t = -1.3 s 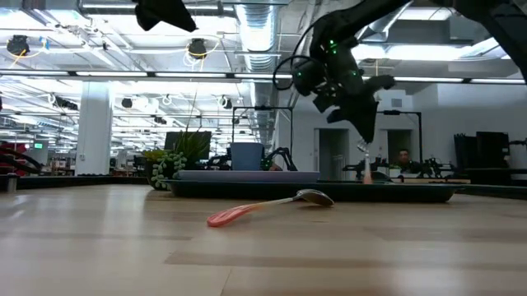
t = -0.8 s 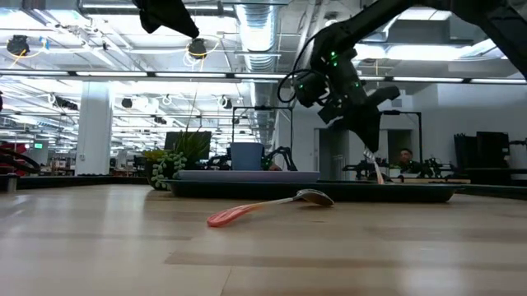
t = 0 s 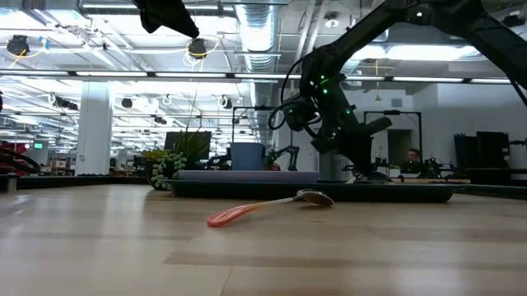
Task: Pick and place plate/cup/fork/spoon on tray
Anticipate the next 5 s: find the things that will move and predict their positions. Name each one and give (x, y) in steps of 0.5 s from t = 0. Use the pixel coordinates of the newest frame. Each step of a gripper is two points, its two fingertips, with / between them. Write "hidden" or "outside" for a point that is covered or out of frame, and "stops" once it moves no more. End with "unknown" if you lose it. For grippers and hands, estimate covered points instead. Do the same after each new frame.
fork with pink handle: (362, 179) (363, 180) (364, 182) (365, 183) (365, 183) (365, 183) (365, 183) (364, 179) (363, 166) (361, 173) (357, 181)
robot's left gripper: (197, 35)/(197, 35) (197, 35)/(197, 35) (197, 36)/(197, 36) (198, 42)/(198, 42) (199, 47)/(199, 47) (199, 51)/(199, 51) stops
robot's right gripper: (373, 172)/(373, 173) (372, 169)/(364, 170) (334, 132)/(339, 141) (355, 162)/(362, 166) (360, 165)/(368, 172) (358, 172)/(366, 178) (361, 181)/(365, 185) (357, 173)/(357, 173) (359, 143)/(359, 143) (360, 170)/(360, 170) (356, 180)/(356, 180)

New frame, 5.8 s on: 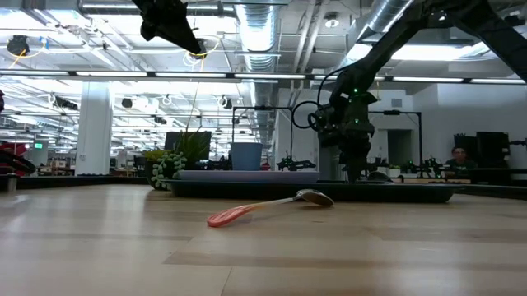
spoon with red handle: (271, 206) (271, 206) (271, 206) (269, 206) (290, 184) (327, 147) (363, 109) (382, 123) (391, 160) (410, 169) (404, 173)
robot's left gripper: (198, 52)/(198, 52) (199, 52)/(199, 52) (196, 54)/(196, 54) (188, 67)/(190, 63) (182, 75)/(186, 69) (181, 75)/(184, 70) (181, 75)/(185, 70) (182, 75)/(186, 70) (183, 76)/(188, 73) stops
robot's right gripper: (354, 179)/(353, 182) (349, 141)/(352, 149) (339, 58)/(327, 76) (347, 143)/(318, 159) (316, 194)/(290, 196) (310, 211)/(301, 208) (373, 114)/(372, 115) (386, 121)/(385, 121) (394, 153)/(393, 154) (411, 161)/(411, 162) (404, 169)/(403, 169)

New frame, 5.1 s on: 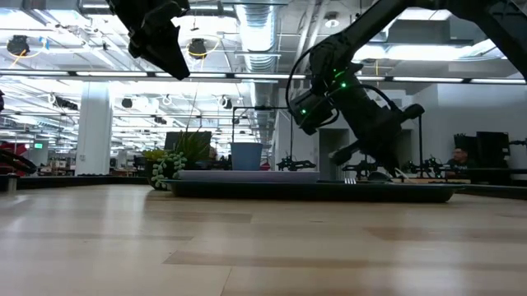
spoon with red handle: (401, 173) (396, 176) (391, 179) (390, 182) stops
robot's right gripper: (403, 171)/(402, 171) (400, 173)/(398, 174) (397, 176)/(392, 178) (394, 178)/(389, 180) (397, 176)/(382, 182) (381, 157)/(374, 160) (403, 158)/(406, 161) (393, 167)/(396, 168) (403, 182)/(403, 182) (397, 189)/(397, 189) (390, 187)/(390, 187)

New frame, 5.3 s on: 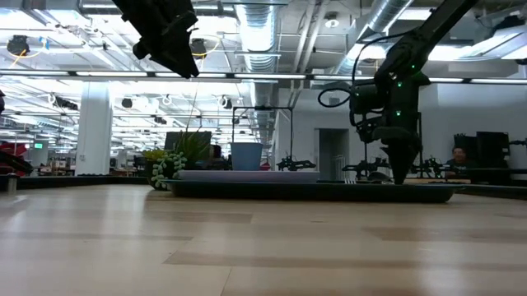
spoon with red handle: (390, 184) (386, 184) (382, 184) (380, 184) (376, 184) (373, 183) stops
robot's left gripper: (190, 77)/(196, 75) (190, 77)/(196, 75) (190, 77)/(196, 75) (190, 77)/(196, 75) (190, 77)/(196, 75) (190, 77)/(197, 75) (189, 17)/(192, 9) (159, 23)/(159, 11) (135, 34)/(131, 20) (134, 40)/(131, 27) (146, 73)/(141, 59)
robot's right gripper: (398, 183)/(398, 183) (385, 182)/(386, 182) (385, 182)/(386, 182) (376, 180)/(376, 181) (380, 182)/(380, 182) (378, 176)/(378, 176) (368, 63)/(368, 65) (381, 24)/(380, 27) (413, 9)/(411, 12) outside (416, 49)/(415, 51)

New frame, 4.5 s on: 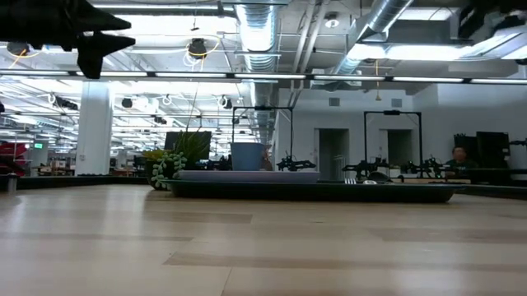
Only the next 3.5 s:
robot's left gripper: (134, 40)/(131, 27) (146, 73)/(141, 59) (147, 90)/(147, 80) stops
robot's right gripper: outside (416, 49)/(415, 51) (405, 81)/(404, 82) stops

